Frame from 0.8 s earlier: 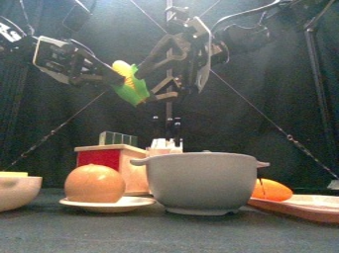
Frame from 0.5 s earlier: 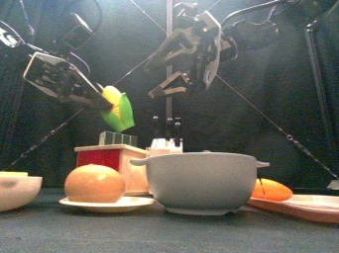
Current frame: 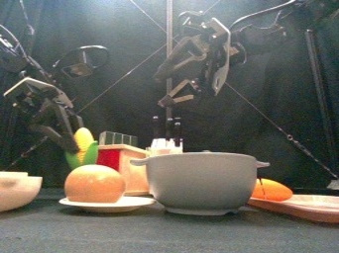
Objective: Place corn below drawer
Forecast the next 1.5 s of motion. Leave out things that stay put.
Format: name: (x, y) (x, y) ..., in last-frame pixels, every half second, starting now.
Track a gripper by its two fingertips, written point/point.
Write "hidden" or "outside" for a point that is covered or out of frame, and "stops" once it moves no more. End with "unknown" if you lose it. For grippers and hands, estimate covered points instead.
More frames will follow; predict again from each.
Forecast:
toy corn with green husk: (82, 151) (76, 162) (66, 185) (65, 186)
left gripper: (77, 151)/(85, 142) (71, 161)/(79, 153) (73, 165)/(83, 163) (80, 151)/(88, 151)
right gripper: (155, 78)/(159, 104) (162, 81)/(167, 107) (163, 82)/(168, 108) (164, 83)/(168, 109)

